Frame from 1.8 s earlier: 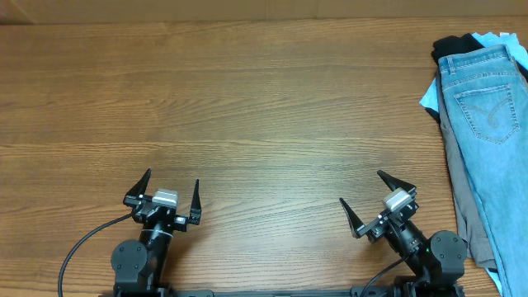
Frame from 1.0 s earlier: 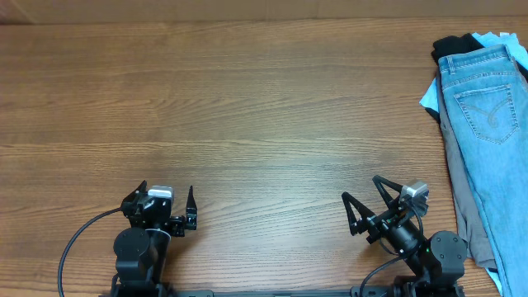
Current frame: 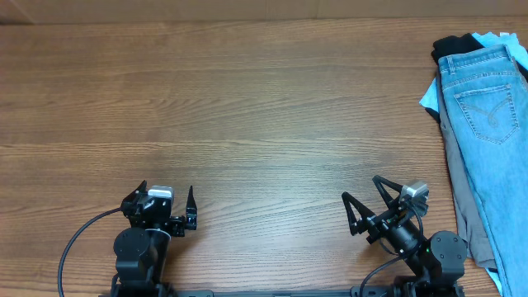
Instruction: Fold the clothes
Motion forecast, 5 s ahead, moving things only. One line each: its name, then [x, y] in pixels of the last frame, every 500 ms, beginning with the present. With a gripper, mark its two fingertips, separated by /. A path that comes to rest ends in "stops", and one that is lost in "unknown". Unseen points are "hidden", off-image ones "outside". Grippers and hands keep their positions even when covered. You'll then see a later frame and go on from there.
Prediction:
robot's right gripper: [344, 194]/[374, 178] [344, 194]/[374, 178] [344, 194]/[374, 178] [344, 194]/[374, 178] [342, 197]/[368, 177] [353, 197]/[364, 176] [376, 120]/[404, 113] [441, 42]/[488, 65] [426, 52]/[471, 57] [437, 78]/[477, 80] [438, 81]/[478, 82]

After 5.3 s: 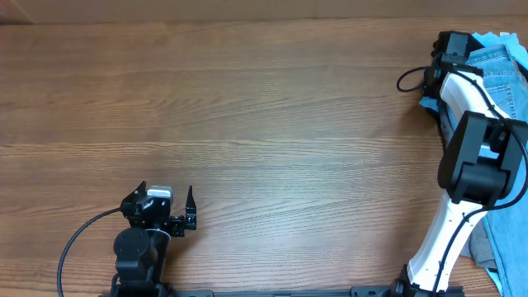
blue denim jeans: [495, 140] [495, 140] [495, 140] [495, 140] [495, 140] [504, 141] [445, 156] [341, 178] [296, 186] [291, 183] [291, 183]
robot's right gripper: [443, 87]/[476, 87] [445, 87]/[472, 87] [447, 87]/[466, 88] [449, 83]/[461, 84] [455, 82]/[456, 83] [472, 67]/[473, 67] [413, 32]/[414, 32] [212, 74]/[213, 74] [185, 101]/[225, 96] [294, 39]/[346, 43] [273, 79]/[312, 75]

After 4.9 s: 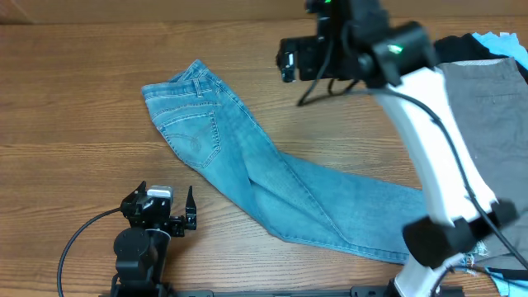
robot's left gripper: [146, 184]/[189, 187] [146, 184]/[189, 187] [163, 176]/[203, 183] [171, 142]/[212, 161] [184, 113]/[227, 121] [206, 117]/[249, 116] [213, 130]/[250, 125] [210, 128]/[247, 122] [196, 130]/[232, 123] [197, 139]/[232, 134] [184, 145]/[220, 143]
robot's right gripper: [278, 66]/[321, 62] [293, 71]/[335, 72] [340, 97]/[388, 103] [340, 97]/[388, 103] [339, 94]/[388, 100] [341, 93]/[390, 99] [341, 95]/[390, 100] [341, 96]/[390, 101] [341, 95]/[390, 100] [341, 94]/[390, 100] [337, 93]/[386, 99]

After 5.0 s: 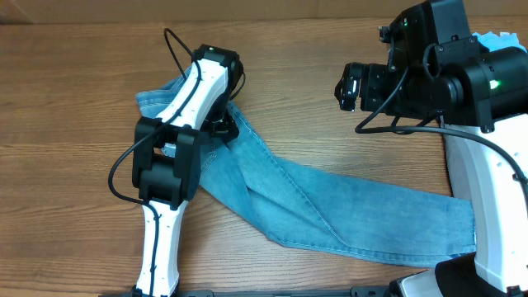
blue denim jeans: [287, 186] [279, 185] [268, 178] [260, 177] [259, 181] [259, 183] [258, 184] [257, 183] [256, 181] [238, 191] [238, 191]
robot's left gripper: [182, 146]/[219, 143] [155, 144]/[194, 139] [134, 144]/[174, 133] [100, 157]/[143, 137] [101, 165]/[141, 143] [162, 133]/[196, 117] [175, 152]/[198, 144] [156, 154]/[161, 153] [138, 166]/[138, 166] [116, 192]/[123, 189] [113, 197]/[130, 189]
robot's right gripper: [337, 93]/[386, 99] [337, 93]/[386, 99] [338, 94]/[386, 100] [337, 94]/[385, 100] [334, 91]/[382, 97] [333, 93]/[381, 100] [333, 94]/[381, 100] [333, 93]/[380, 100] [332, 97]/[379, 103] [314, 106]/[355, 113] [308, 107]/[347, 114]

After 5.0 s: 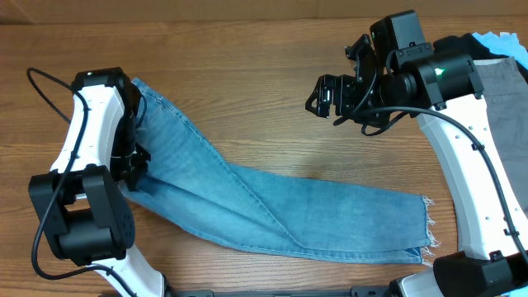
blue denim jeans: [238, 191] [222, 193] [219, 196] [218, 197] [218, 197] [214, 198] [211, 198] [208, 198] [204, 197] [197, 196] [195, 197]
robot's left gripper: [113, 197]/[130, 189] [78, 214]/[93, 202] [73, 221]/[88, 206] [39, 236]/[50, 213] [90, 174]/[117, 146] [121, 168]/[148, 150] [115, 156]/[115, 156] [68, 189]/[74, 183] [38, 220]/[65, 190] [5, 242]/[15, 199] [34, 193]/[52, 150]
robot's right gripper: [308, 107]/[347, 114] [307, 105]/[346, 112] [306, 104]/[345, 111] [296, 116]/[333, 122] [277, 118]/[313, 120] [278, 122]/[315, 124] [279, 122]/[317, 125] [280, 124]/[317, 126] [280, 124]/[317, 126] [277, 122]/[314, 124] [268, 121]/[303, 122]

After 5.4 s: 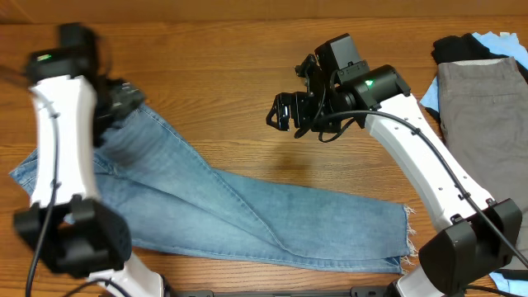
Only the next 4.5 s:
blue denim jeans: [194, 197] [194, 197] [194, 197] [194, 197] [192, 198] [188, 202] [185, 205] [180, 207] [177, 207] [186, 211]
robot's left gripper: [111, 138]/[140, 108] [164, 148]/[193, 129] [156, 148]/[181, 128] [152, 147]/[176, 129] [151, 146]/[176, 127] [151, 148]/[173, 131] [149, 151]/[149, 151] [123, 148]/[123, 148] [115, 142]/[115, 142] [109, 193]/[112, 191]
robot's right gripper: [270, 122]/[305, 124] [286, 118]/[321, 124] [286, 120]/[321, 126] [286, 120]/[321, 126] [286, 120]/[321, 126] [286, 120]/[321, 126] [286, 120]/[321, 126] [290, 131]/[325, 138] [300, 146]/[337, 152] [302, 150]/[339, 157]

